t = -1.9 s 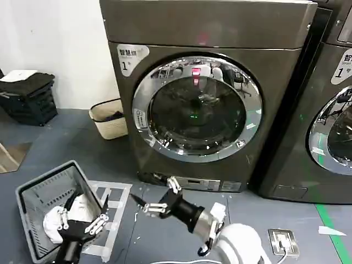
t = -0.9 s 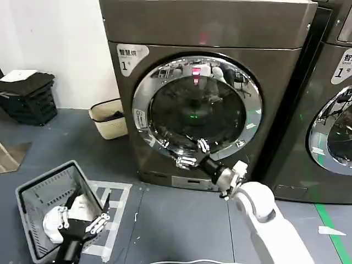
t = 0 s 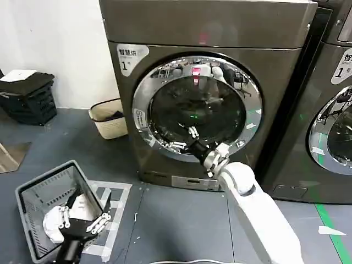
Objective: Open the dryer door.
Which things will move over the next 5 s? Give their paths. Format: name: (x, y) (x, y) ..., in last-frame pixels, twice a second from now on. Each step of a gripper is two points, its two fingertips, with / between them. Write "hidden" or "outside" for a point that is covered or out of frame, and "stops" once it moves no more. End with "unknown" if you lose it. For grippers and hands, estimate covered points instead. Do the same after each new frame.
round chrome-rimmed dryer door: (197, 109) (197, 109) (197, 109) (197, 109) (197, 109) (197, 109) (195, 110) (193, 113) (190, 119) (188, 127) (190, 135)
left gripper: (79, 189)/(111, 193) (79, 189)/(111, 192) (80, 189)/(112, 192) (79, 189)/(112, 191) (79, 189)/(111, 191) (79, 188)/(111, 190) (78, 188)/(110, 190) (77, 187)/(109, 190) (76, 186)/(108, 189) (78, 182)/(109, 187) (80, 178)/(110, 185)
right gripper: (159, 139)/(178, 123) (152, 134)/(172, 120) (146, 130)/(165, 117) (140, 128)/(159, 116) (135, 128)/(153, 116) (132, 127)/(149, 115) (128, 132)/(145, 118) (125, 141)/(142, 125) (127, 161)/(142, 137) (133, 181)/(143, 153) (145, 200)/(147, 165)

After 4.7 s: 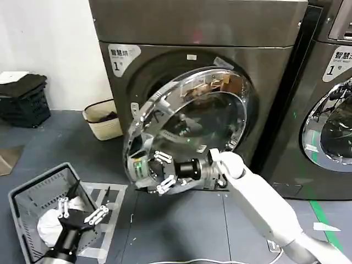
round chrome-rimmed dryer door: (187, 130) (191, 138) (201, 145) (208, 149) (214, 153) (220, 157) (234, 161) (279, 169) (311, 169) (320, 159) (322, 155)
left gripper: (79, 180)/(109, 186) (81, 177)/(111, 184) (89, 165)/(116, 173) (108, 147)/(132, 158) (141, 143)/(160, 161) (174, 140)/(189, 164) (208, 138)/(220, 167) (249, 143)/(262, 171) (283, 145)/(296, 172) (298, 143)/(311, 171) (284, 144)/(300, 170)
right gripper: (135, 189)/(143, 160) (151, 208)/(149, 168) (168, 220)/(163, 173) (180, 216)/(175, 173) (221, 220)/(223, 179) (263, 225)/(271, 186) (296, 228)/(310, 191) outside outside outside outside

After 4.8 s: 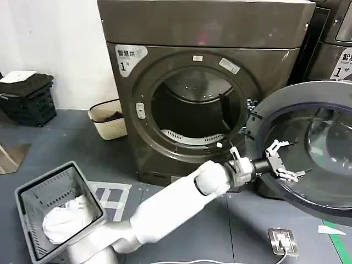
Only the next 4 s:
left gripper: (298, 142)/(312, 169) (263, 145)/(281, 172) (184, 136)/(207, 157) (117, 142)/(138, 146) (81, 177)/(99, 179) (69, 206)/(84, 203) (58, 225)/(79, 214) (60, 234)/(82, 219) (64, 237)/(84, 221)

